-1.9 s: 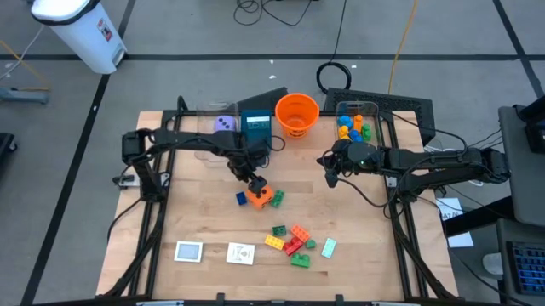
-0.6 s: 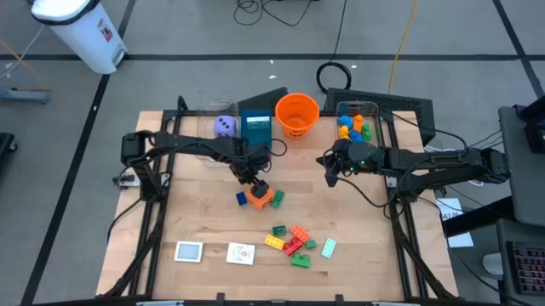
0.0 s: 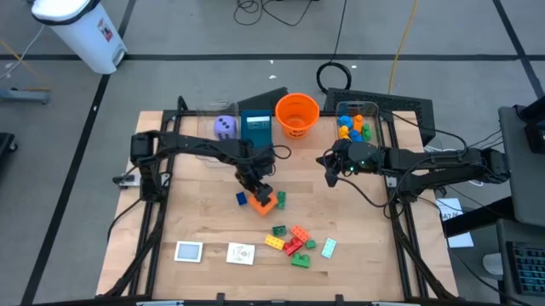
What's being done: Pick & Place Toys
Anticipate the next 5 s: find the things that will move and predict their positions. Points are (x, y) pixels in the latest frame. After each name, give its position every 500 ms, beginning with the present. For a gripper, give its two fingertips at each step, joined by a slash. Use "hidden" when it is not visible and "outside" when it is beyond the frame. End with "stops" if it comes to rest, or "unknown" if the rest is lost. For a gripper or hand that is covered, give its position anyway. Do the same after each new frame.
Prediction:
orange foam die: (263, 202) (264, 202) (267, 203) (281, 190) (293, 156) (280, 123) (245, 105) (214, 105) (205, 115) (212, 130) (217, 141)
robot's left gripper: (254, 196)/(264, 205) (257, 195)/(266, 202) (260, 197)/(268, 202) (274, 186)/(280, 189) (286, 154)/(291, 154) (273, 118)/(284, 113) (234, 108)/(247, 102) (197, 107)/(213, 100) (192, 114)/(209, 112) (200, 130)/(216, 129) (209, 141)/(225, 140)

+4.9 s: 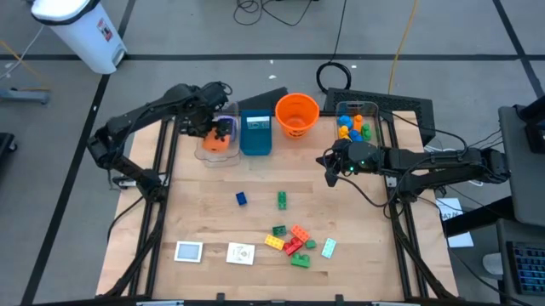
orange foam die: (216, 140) (219, 142) (222, 144) stops
robot's left gripper: (205, 139)/(221, 139) (215, 145)/(230, 143) (215, 144)/(230, 141) (215, 147)/(229, 144) (217, 145)/(232, 142) (217, 145)/(234, 140) (217, 146)/(234, 141) (212, 143)/(230, 139) (215, 128)/(233, 129) (251, 157)/(259, 167) (289, 176)/(284, 188)

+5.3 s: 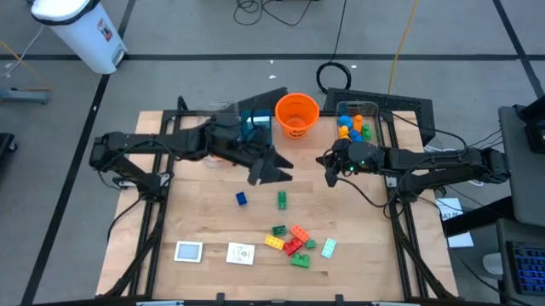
long green toy brick: (282, 200) (282, 200) (282, 200) (282, 200) (282, 200) (282, 200) (282, 200) hidden hidden hidden (307, 183)
robot's left gripper: (293, 168)/(292, 179) (293, 153)/(295, 166) (256, 178)/(262, 196) (233, 186)/(237, 209) (214, 202)/(218, 223) (211, 208)/(216, 226) (213, 203)/(219, 221) stops
robot's right gripper: (316, 160)/(316, 160) (310, 153)/(310, 153) (307, 152)/(307, 152) (299, 154)/(299, 153) (275, 188)/(275, 188) (273, 205)/(274, 204) (268, 207)/(275, 199) (268, 215)/(276, 206) (285, 212)/(294, 201) (291, 194)/(300, 183) (304, 185)/(316, 179)

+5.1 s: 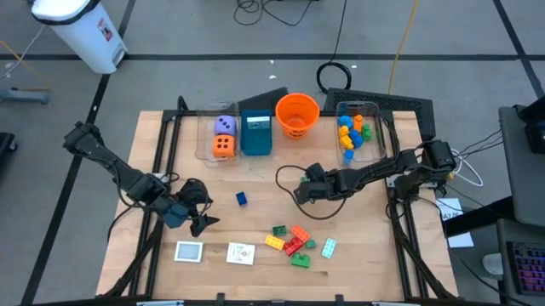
long green toy brick: (307, 183) (309, 183) (310, 183) hidden hidden hidden hidden (342, 140) (358, 134) (359, 144) hidden
robot's left gripper: (214, 203)/(220, 221) (214, 201)/(221, 218) (215, 197)/(224, 213) (217, 196)/(225, 212) (217, 196)/(225, 212) (217, 195)/(225, 211) (219, 189)/(228, 205) stops
robot's right gripper: (302, 187)/(314, 181) (309, 189)/(321, 184) (312, 192)/(322, 183) (307, 190)/(316, 181) (309, 188)/(314, 183) (309, 190)/(314, 185) (313, 172)/(318, 167) (346, 141)/(352, 136) (361, 140)/(367, 136) (360, 153)/(367, 150) (363, 153)/(370, 150)

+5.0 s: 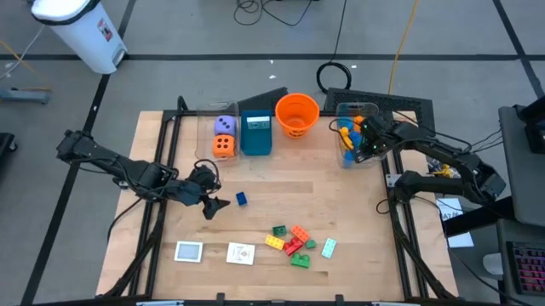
robot's left gripper: (222, 188)/(231, 203) (222, 187)/(231, 201) (222, 187)/(231, 201) (222, 188)/(231, 202) (222, 188)/(231, 202) (222, 188)/(231, 202) (226, 187)/(235, 201) (234, 185)/(239, 203) stops
robot's right gripper: (363, 153)/(370, 150) (363, 154)/(370, 152) (361, 153)/(368, 151) (359, 152)/(368, 149) (354, 137)/(364, 134) (325, 127)/(332, 124) (304, 136)/(307, 134) (296, 182)/(297, 176) (297, 227)/(300, 215) (297, 235)/(302, 224) (299, 235)/(303, 224)

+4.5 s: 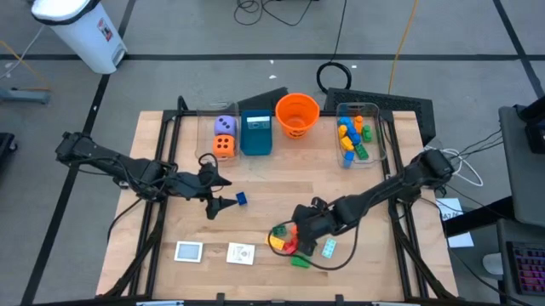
orange toy brick: (300, 233) hidden hidden hidden (297, 236) (296, 236) (296, 236) (296, 236) (302, 231) (315, 214) (324, 198)
robot's right gripper: (297, 235)/(302, 224) (299, 235)/(303, 224) (305, 230)/(310, 220) (294, 235)/(299, 224) (297, 233)/(301, 223) (297, 232)/(301, 222) (295, 235)/(298, 224) (297, 235)/(300, 224) (305, 230)/(310, 220) (315, 204)/(322, 195) (310, 192)/(318, 185)

